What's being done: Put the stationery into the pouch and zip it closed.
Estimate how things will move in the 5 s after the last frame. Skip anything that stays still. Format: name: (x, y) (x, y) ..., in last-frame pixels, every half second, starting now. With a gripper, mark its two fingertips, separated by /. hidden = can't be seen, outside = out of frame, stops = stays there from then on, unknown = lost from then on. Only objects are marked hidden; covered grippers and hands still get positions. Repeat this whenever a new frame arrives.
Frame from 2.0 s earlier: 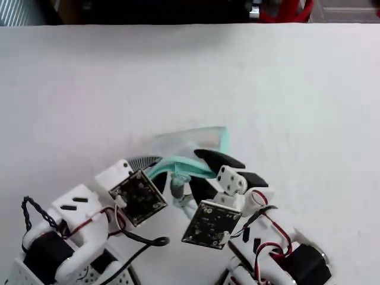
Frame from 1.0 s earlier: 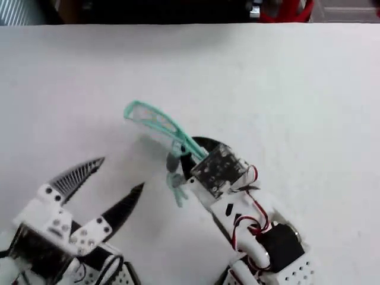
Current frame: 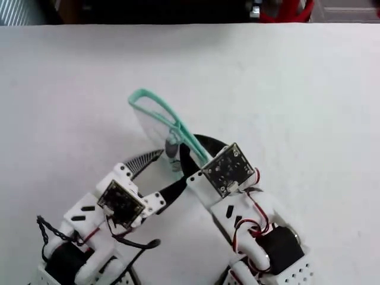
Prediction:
clear zip pouch with teal trim: (172, 134) (172, 134) (172, 134) (169, 136) (165, 136) (157, 136) (153, 136) (157, 133) (190, 132) (224, 124) (226, 91)
left gripper: (164, 149)/(188, 175) (155, 134)/(186, 151) (165, 133)/(174, 140) (139, 115)/(147, 121) (112, 97)/(119, 103) (79, 85)/(87, 88) (64, 79)/(73, 82) (61, 83)/(88, 85) (73, 103)/(112, 105) (101, 134)/(136, 138) (125, 151)/(155, 157)
right gripper: (182, 143)/(191, 135) (182, 145)/(191, 137) (181, 144)/(191, 137) (177, 146)/(186, 138) (174, 148)/(182, 140) (172, 149)/(180, 141) (170, 151)/(178, 143) (175, 146)/(184, 139) (201, 128)/(211, 123) (222, 101)/(232, 97) (215, 64)/(223, 59)

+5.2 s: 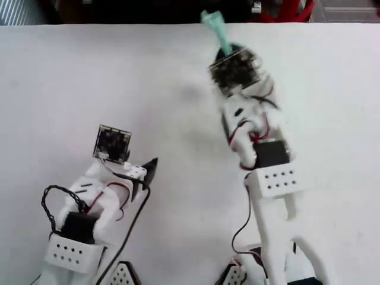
clear zip pouch with teal trim: (233, 80) (205, 140) (195, 156) (196, 158) (205, 155) (211, 152) (209, 152) (201, 154) (192, 155) stops
left gripper: (129, 151)/(157, 157) (81, 143)/(112, 142) (72, 143)/(103, 140) (93, 147)/(123, 145) (94, 148)/(124, 146) (102, 149)/(129, 149) (127, 154)/(143, 156) (121, 147)/(129, 148) (117, 144)/(122, 145) (59, 95)/(64, 95) outside
right gripper: (221, 49)/(229, 43) (159, 126)/(165, 122) (144, 166)/(150, 162) (141, 173)/(147, 167) (185, 157)/(197, 149) (229, 144)/(246, 135) (263, 141)/(280, 135) (258, 135)/(267, 133) (249, 129)/(255, 128) (231, 105)/(237, 103) (305, 217)/(312, 216)

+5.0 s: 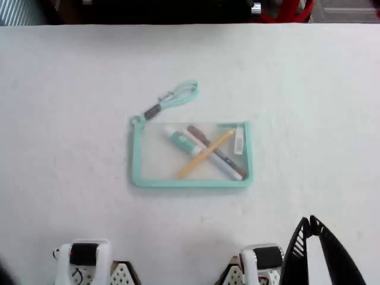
left gripper: outside (18, 233)/(23, 234) (62, 144)/(66, 144) (96, 143)/(100, 142) (102, 165)/(107, 165) (107, 182)/(113, 182) stops
right gripper: (305, 217)/(312, 216) (308, 237)/(318, 234) (302, 249)/(313, 243) (246, 151)/(254, 148) (240, 176)/(248, 175) (234, 197)/(243, 196) stops

